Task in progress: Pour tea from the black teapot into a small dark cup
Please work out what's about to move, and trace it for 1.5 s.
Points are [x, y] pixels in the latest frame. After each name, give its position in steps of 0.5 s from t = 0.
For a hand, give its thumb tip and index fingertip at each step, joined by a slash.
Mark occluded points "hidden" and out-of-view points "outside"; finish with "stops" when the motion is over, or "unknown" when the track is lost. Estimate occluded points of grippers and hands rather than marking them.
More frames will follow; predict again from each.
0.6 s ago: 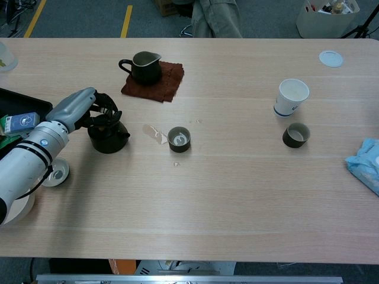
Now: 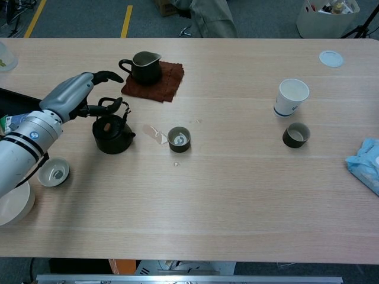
robot hand: [120, 99]/[123, 81] [72, 90]/[76, 61] [21, 98]/[25, 65] [7, 111]/[11, 76]

